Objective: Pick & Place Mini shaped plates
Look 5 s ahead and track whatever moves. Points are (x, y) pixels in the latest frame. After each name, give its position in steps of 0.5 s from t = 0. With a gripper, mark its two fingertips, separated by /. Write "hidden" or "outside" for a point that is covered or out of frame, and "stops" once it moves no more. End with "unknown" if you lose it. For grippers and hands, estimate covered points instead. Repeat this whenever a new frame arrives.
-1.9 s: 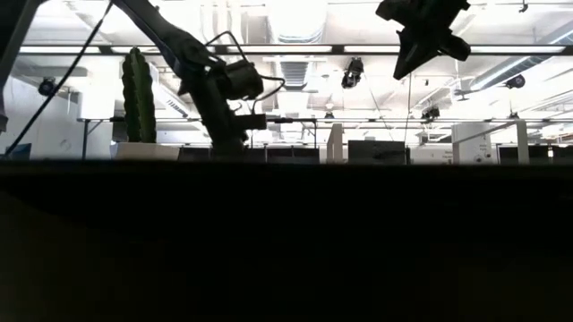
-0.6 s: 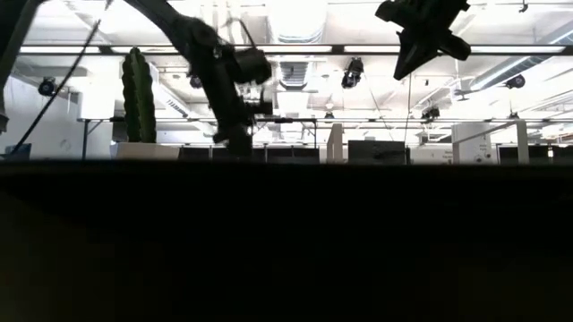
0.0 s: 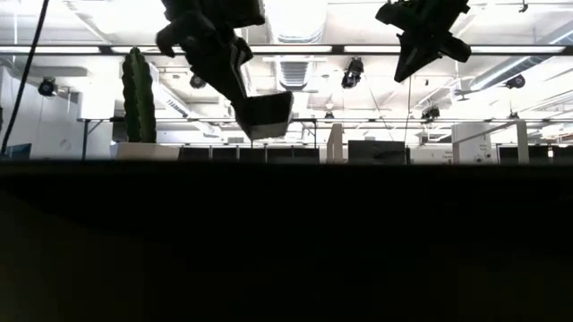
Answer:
white square mini dish: (265, 115) (304, 140) hidden hidden hidden hidden hidden hidden hidden hidden hidden
robot's left gripper: (246, 107)/(246, 107) (286, 132)/(286, 132) (314, 183)/(314, 183) (321, 198)/(321, 198) (333, 171)/(332, 174) (300, 130)/(298, 132) (263, 53)/(263, 54) (232, 35)/(233, 34) (226, 29)/(228, 27) stops
robot's right gripper: (397, 81)/(397, 81) (397, 81)/(397, 81) (397, 81)/(397, 81) (397, 81)/(397, 81) (397, 81)/(397, 81) (395, 81)/(396, 81) (377, 84)/(377, 84) (377, 106)/(377, 108) (358, 160)/(356, 163) (342, 190)/(341, 191) (351, 202)/(351, 202)

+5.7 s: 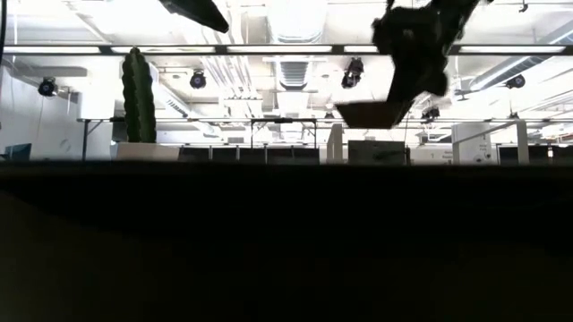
brown square mini dish: (370, 115) (379, 132) hidden hidden hidden hidden hidden hidden hidden hidden hidden
robot's right gripper: (388, 111)/(388, 111) (411, 111)/(411, 111) (383, 163)/(383, 163) (375, 185)/(375, 185) (375, 184)/(376, 184) (370, 166)/(376, 168) (383, 94)/(383, 94) (515, 31)/(515, 31) outside outside outside

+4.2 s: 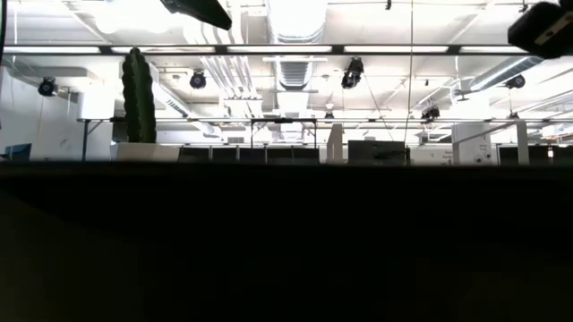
dark flared mini dish: hidden hidden hidden hidden hidden hidden hidden hidden hidden (485, 54) (470, 93)
robot's right gripper: outside outside outside outside outside outside outside outside outside (463, 47)/(463, 47) (442, 89)/(442, 89)

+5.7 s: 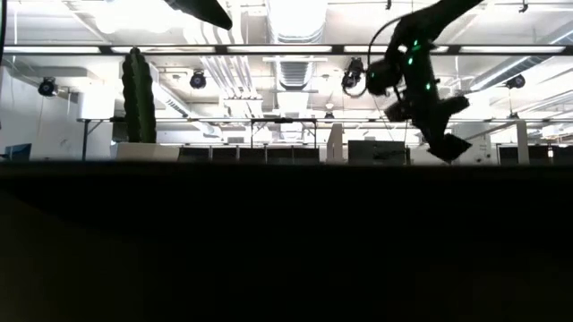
dark flared mini dish: (449, 148) (457, 161) hidden hidden hidden hidden hidden hidden hidden hidden hidden
robot's left gripper: (230, 26)/(231, 24) (230, 31)/(231, 29) (230, 33)/(231, 31) (230, 33)/(231, 32) (230, 33)/(231, 32) (230, 33)/(231, 32) (227, 37)/(228, 36) (225, 74)/(225, 74) (241, 139)/(240, 141) (245, 187)/(245, 190) (245, 202)/(244, 205)
robot's right gripper: (436, 150)/(436, 150) (443, 168)/(443, 168) (448, 182)/(448, 182) (447, 186)/(447, 186) (447, 186)/(446, 186) (448, 185)/(443, 186) (422, 135)/(422, 135) (407, 62)/(407, 62) (402, 36)/(402, 36) stops

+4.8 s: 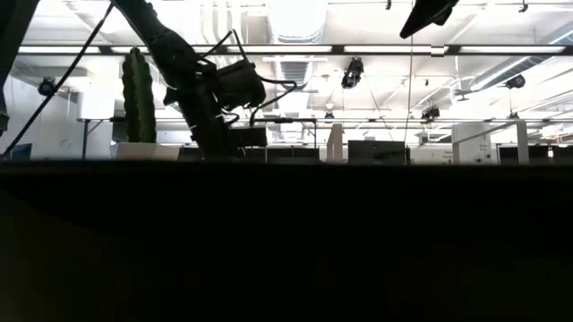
robot's left gripper: (244, 201)/(244, 204) (244, 209)/(243, 212) (264, 184)/(264, 184) (319, 165)/(319, 165) (360, 208)/(360, 208) (360, 214)/(360, 216) (354, 132)/(354, 134) (294, 31)/(295, 30) (244, 29)/(244, 29) (240, 24)/(240, 23) (240, 24)/(240, 24)
robot's right gripper: (402, 37)/(402, 37) (402, 37)/(402, 37) (402, 37)/(402, 37) (402, 37)/(402, 37) (402, 37)/(402, 37) (402, 37)/(402, 37) (403, 37)/(403, 37) (391, 52)/(391, 52) (386, 98)/(386, 98) (367, 150)/(369, 155) (355, 200)/(358, 203)

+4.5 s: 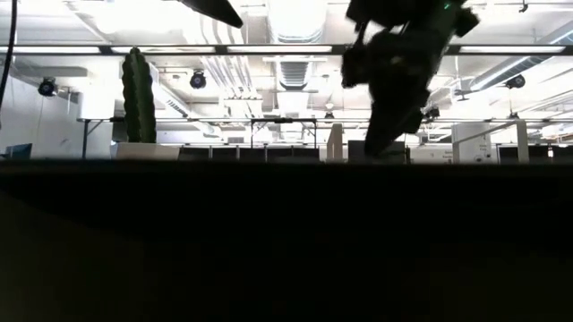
robot's left gripper: (240, 24)/(240, 23) (240, 24)/(240, 24) (239, 23)/(239, 22) (239, 23)/(239, 22) (239, 23)/(239, 22) (239, 23)/(239, 23) (239, 23)/(239, 23) (239, 23)/(239, 23) (239, 23)/(239, 23) (233, 31)/(233, 30) (186, 107)/(188, 107)
robot's right gripper: (367, 150)/(369, 155) (355, 200)/(358, 203) (361, 216)/(365, 218) (365, 219)/(365, 219) (365, 196)/(365, 196) (402, 136)/(402, 136) (418, 160)/(418, 160) (420, 188)/(420, 188) (416, 188)/(417, 188) (406, 178)/(414, 179) (383, 114)/(383, 114)

